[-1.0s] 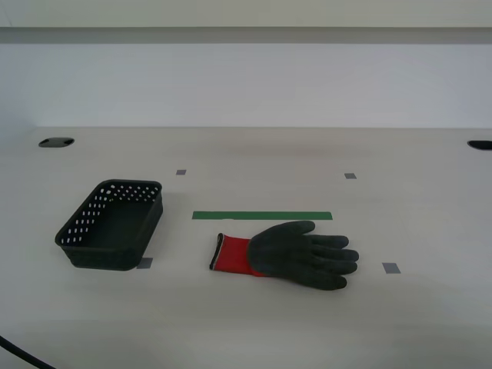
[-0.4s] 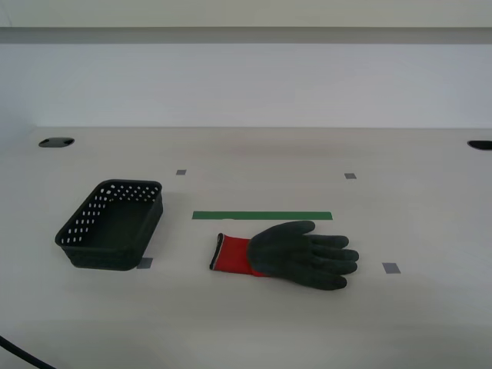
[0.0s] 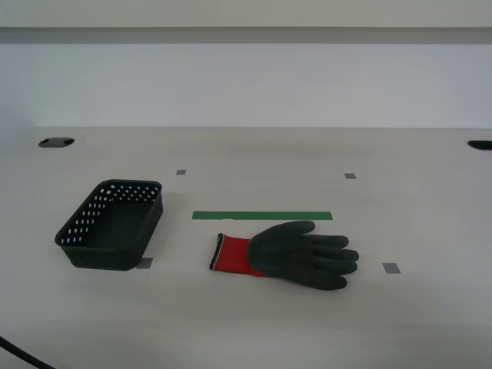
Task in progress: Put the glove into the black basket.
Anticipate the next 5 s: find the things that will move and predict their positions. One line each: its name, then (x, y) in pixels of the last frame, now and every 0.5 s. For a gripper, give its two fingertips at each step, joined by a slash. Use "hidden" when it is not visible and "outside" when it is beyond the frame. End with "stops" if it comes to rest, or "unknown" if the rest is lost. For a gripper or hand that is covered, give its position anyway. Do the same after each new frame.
black glove with red cuff: (286, 255) (286, 255) (286, 255) (286, 255) (286, 255) (286, 255) (286, 256) (286, 255) (292, 232) (300, 188) (284, 148)
robot's left gripper: outside outside (222, 75)/(222, 75) (266, 149)/(266, 149) (279, 199)/(291, 206) (279, 230)/(300, 244) (279, 241)/(301, 255) (284, 249)/(285, 250) (292, 225)/(292, 226) (298, 172)/(298, 172) (278, 122)/(278, 122)

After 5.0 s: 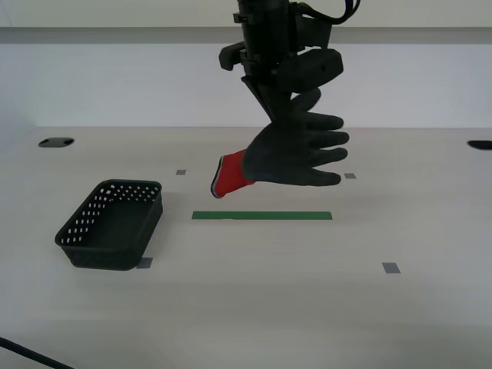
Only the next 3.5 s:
black glove with red cuff: (284, 148) (217, 102) (131, 108) (109, 172) (108, 190) (112, 206) (116, 217) (116, 217)
robot's left gripper: (278, 122)/(278, 122) (205, 74)/(205, 74) (125, 87)/(125, 87) (97, 157)/(97, 157) (92, 163)/(92, 163) (78, 163)/(104, 166) (91, 164)/(92, 164) (91, 163)/(92, 164)

